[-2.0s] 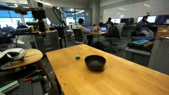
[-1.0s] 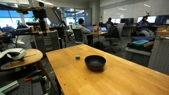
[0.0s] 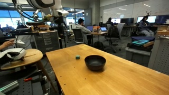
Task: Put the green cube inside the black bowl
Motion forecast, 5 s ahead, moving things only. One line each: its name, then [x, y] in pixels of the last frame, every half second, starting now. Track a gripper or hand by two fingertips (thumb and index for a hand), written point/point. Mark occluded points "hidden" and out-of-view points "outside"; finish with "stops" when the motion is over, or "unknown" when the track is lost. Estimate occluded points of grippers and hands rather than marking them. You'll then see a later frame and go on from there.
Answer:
human hand: [14, 40]/[14, 42] [15, 43]/[16, 46] [16, 45]/[17, 47] [16, 46]/[16, 47] [16, 43]/[16, 46] [16, 41]/[16, 44] [17, 41]/[16, 44] [17, 43]/[17, 46] [18, 45]/[18, 47] stops
gripper: [63, 37]/[62, 34] [69, 43]/[70, 40] [74, 46]/[74, 43] [74, 47]/[74, 44] [76, 51]/[77, 47] [76, 53]/[77, 49] [76, 53]/[77, 49] [76, 55]/[77, 52] [76, 59]/[77, 55] [76, 60]/[77, 57] [77, 59]/[77, 57]

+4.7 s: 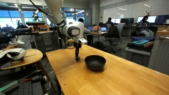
green cube: [78, 58] [80, 55] [82, 53] [85, 51] [89, 51] [91, 53] [93, 58] [95, 63] stops
human hand: [18, 45]/[18, 47] [18, 44]/[18, 46] [18, 42]/[18, 45] [21, 42]/[21, 45] [22, 46]/[21, 48] outside outside outside outside [15, 41]/[15, 44] [12, 36]/[12, 39]
gripper: [77, 59]/[77, 57] [78, 58]/[78, 56] [81, 55]/[82, 52] [83, 53]/[83, 50] [86, 53]/[87, 51] [89, 55]/[90, 53] [91, 60]/[92, 58] [93, 65]/[94, 62] [93, 65]/[95, 59] [89, 60]/[92, 54] [82, 52]/[84, 47]

